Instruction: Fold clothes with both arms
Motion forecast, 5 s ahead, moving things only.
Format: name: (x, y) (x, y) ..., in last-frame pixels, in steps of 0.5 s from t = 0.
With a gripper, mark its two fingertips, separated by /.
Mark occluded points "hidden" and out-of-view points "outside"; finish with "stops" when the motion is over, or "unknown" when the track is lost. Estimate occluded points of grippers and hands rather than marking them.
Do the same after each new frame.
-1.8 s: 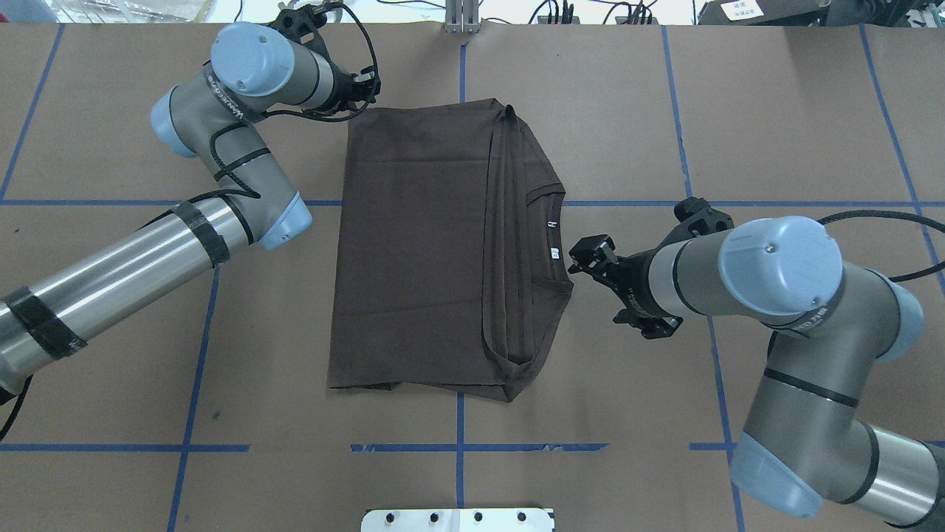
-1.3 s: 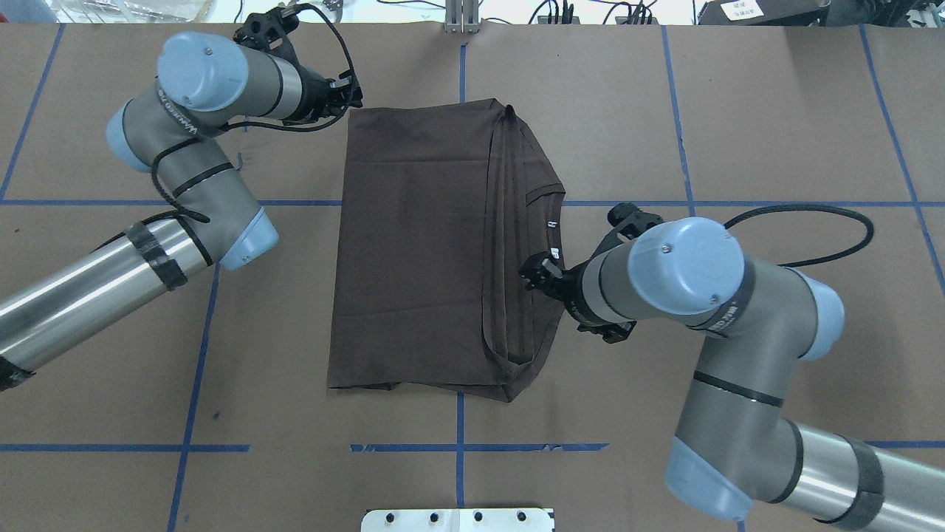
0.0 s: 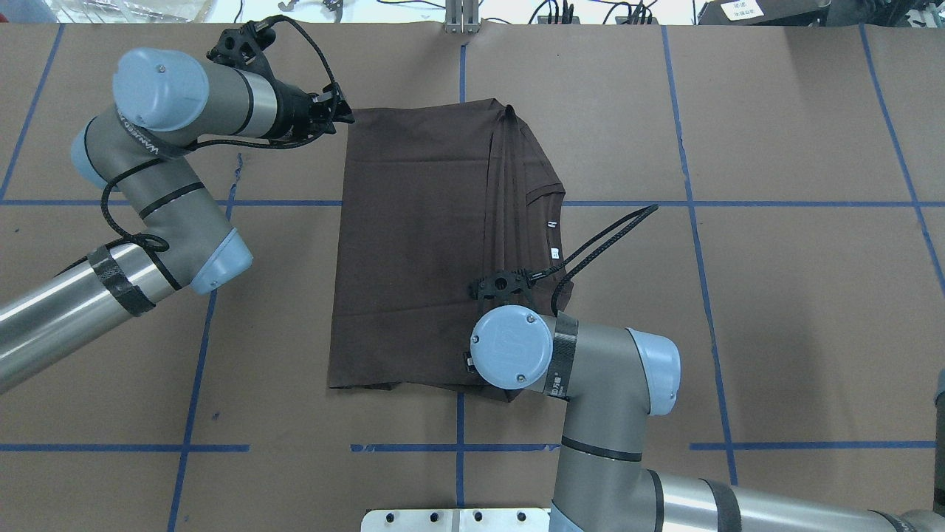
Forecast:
dark brown T-shirt: (442, 248) (442, 248) (442, 248) (442, 248) (442, 248) (442, 248) (442, 248) (442, 248) (454, 276) stops
robot's left gripper: (335, 127)/(352, 117) (336, 127)/(353, 117) (333, 130)/(350, 120) (334, 131)/(352, 121) (336, 134)/(353, 123) (336, 134)/(353, 123) (336, 133)/(353, 123) (339, 152)/(355, 139) (368, 294)/(386, 279) (349, 401)/(373, 381) (335, 429)/(360, 409)
robot's right gripper: (494, 363)/(548, 351) (569, 372)/(625, 359) (546, 376)/(605, 376) (505, 356)/(548, 385) (508, 353)/(534, 378) (512, 356)/(537, 381) (521, 368)/(524, 371) (519, 369)/(521, 371) (532, 398)/(534, 400) stops

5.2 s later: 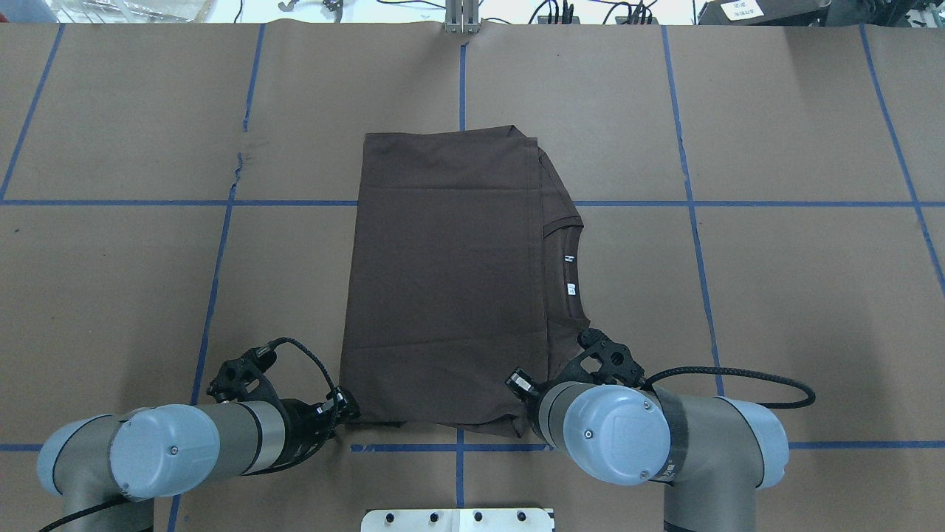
dark brown T-shirt: (458, 281) (460, 287) (462, 293) (464, 288) (464, 246) (462, 223) (457, 204) stops
robot's left gripper: (334, 429)/(358, 410) (347, 417)/(349, 416) (354, 420)/(355, 419) (383, 398)/(384, 397) (367, 277)/(368, 276) (368, 178)/(368, 178) (332, 101)/(346, 93) (275, 112)/(321, 93) (122, 143)/(174, 149) outside outside
robot's right gripper: (533, 404)/(535, 405) (533, 404)/(535, 405) (541, 408)/(543, 410) (548, 364)/(551, 366) (534, 258)/(536, 260) (518, 190)/(520, 192) (523, 104)/(535, 114) (588, 61)/(630, 93) (791, 104)/(842, 115) outside outside

